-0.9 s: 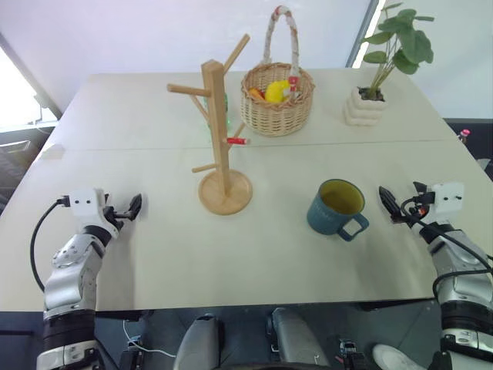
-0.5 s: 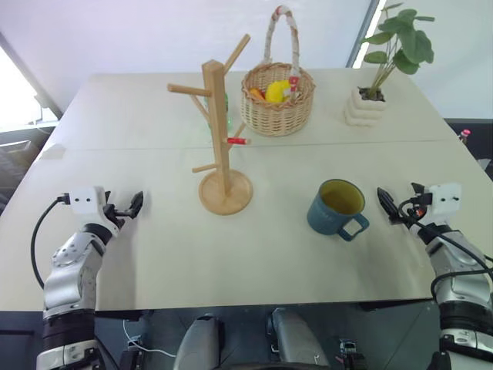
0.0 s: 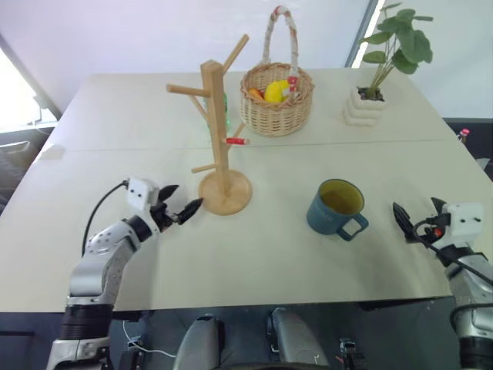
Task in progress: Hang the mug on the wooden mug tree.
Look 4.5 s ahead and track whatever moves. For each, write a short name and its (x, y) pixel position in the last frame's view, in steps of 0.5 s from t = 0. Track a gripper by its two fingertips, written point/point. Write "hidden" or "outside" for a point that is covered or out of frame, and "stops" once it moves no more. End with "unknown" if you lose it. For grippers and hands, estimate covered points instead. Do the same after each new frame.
blue mug with yellow-green interior: (337, 209) (337, 209) (338, 208) (339, 207) (344, 226) (306, 211) (258, 177) (254, 173) (250, 168) (246, 160)
left gripper: (179, 186)/(203, 198) (238, 218)/(251, 247) (250, 218)/(263, 250) (263, 218)/(274, 254) (265, 217)/(277, 254) (229, 201)/(244, 231) (194, 173)/(214, 199) (189, 170)/(210, 194) (184, 166)/(205, 190) (176, 163)/(200, 185)
right gripper: (394, 202)/(431, 197) (372, 245)/(408, 234) (362, 235)/(399, 226) (352, 224)/(389, 219) (364, 226)/(372, 224) (324, 188)/(329, 183) (271, 150)/(274, 143) (266, 147)/(272, 131) (261, 144)/(270, 119) (274, 148)/(289, 117)

